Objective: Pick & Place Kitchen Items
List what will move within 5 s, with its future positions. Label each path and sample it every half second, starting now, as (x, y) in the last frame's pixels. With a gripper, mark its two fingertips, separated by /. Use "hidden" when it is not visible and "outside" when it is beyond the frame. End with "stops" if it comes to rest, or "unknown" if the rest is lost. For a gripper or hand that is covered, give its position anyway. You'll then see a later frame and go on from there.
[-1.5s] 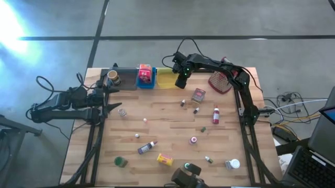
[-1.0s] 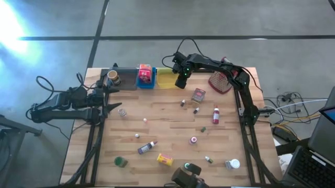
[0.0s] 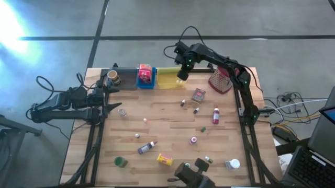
robot's right gripper: (185, 71)/(185, 71) (188, 74)/(188, 74) (183, 75)/(183, 75) (184, 73)/(184, 73) (175, 74)/(175, 74) (157, 81)/(157, 81) (157, 93)/(157, 93) (158, 96)/(158, 96) (171, 88)/(171, 88) (193, 95)/(193, 95) (207, 99)/(207, 99)

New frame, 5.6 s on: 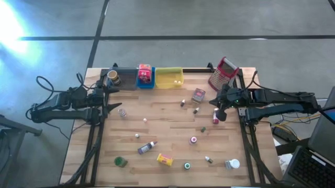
robot's left gripper: (123, 92)/(125, 104) (123, 92)/(125, 104) (123, 92)/(125, 104) (123, 92)/(125, 104) (123, 92)/(125, 104) (123, 92)/(126, 104) (128, 94)/(130, 105) (124, 97)/(130, 106) (118, 100)/(125, 109) (117, 101)/(124, 110) (115, 102)/(122, 110)

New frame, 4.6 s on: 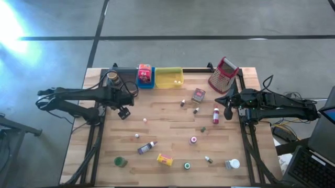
green-lidded spice jar: (121, 162) (121, 162) (121, 162) (121, 162) (121, 162) (121, 162) (121, 162) hidden hidden hidden (129, 145)
robot's left gripper: (117, 101)/(124, 110) (116, 103)/(122, 111) (115, 107)/(120, 116) (117, 117)/(120, 127) (120, 136)/(116, 149) (120, 147)/(115, 161) (121, 153)/(116, 166) (122, 151)/(117, 165) (124, 153)/(118, 164) (125, 154)/(121, 161) (127, 138)/(124, 147)

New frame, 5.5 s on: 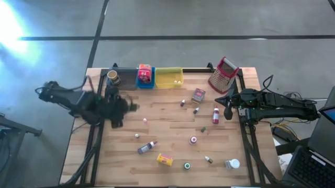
green-lidded spice jar: (131, 107) hidden hidden hidden hidden (114, 82) (114, 83) (115, 83) stops
robot's left gripper: (125, 101)/(127, 109) (114, 82)/(118, 88) (112, 81)/(117, 86) (108, 78)/(114, 82) (111, 78)/(118, 80) (111, 77)/(118, 78) (111, 79)/(118, 80) (113, 80)/(120, 81) (112, 80)/(120, 82) (111, 77)/(119, 80) (121, 77)/(129, 79)

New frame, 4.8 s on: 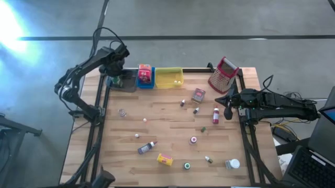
robot's left gripper: (116, 77)/(124, 79) (124, 80)/(131, 82) (119, 79)/(126, 81) (118, 79)/(125, 81) (114, 80)/(121, 82) (120, 80)/(125, 83) (131, 95)/(131, 98) (133, 95)/(133, 97) (133, 94)/(133, 95) (133, 89)/(133, 90) (130, 90)/(130, 91)

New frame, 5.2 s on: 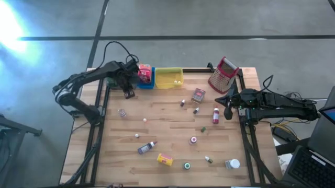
robot's left gripper: (129, 89)/(130, 90) (135, 93)/(135, 95) (136, 93)/(137, 95) (140, 103)/(140, 105) (143, 112)/(142, 114) (144, 118)/(143, 121) (144, 117)/(144, 120) stops

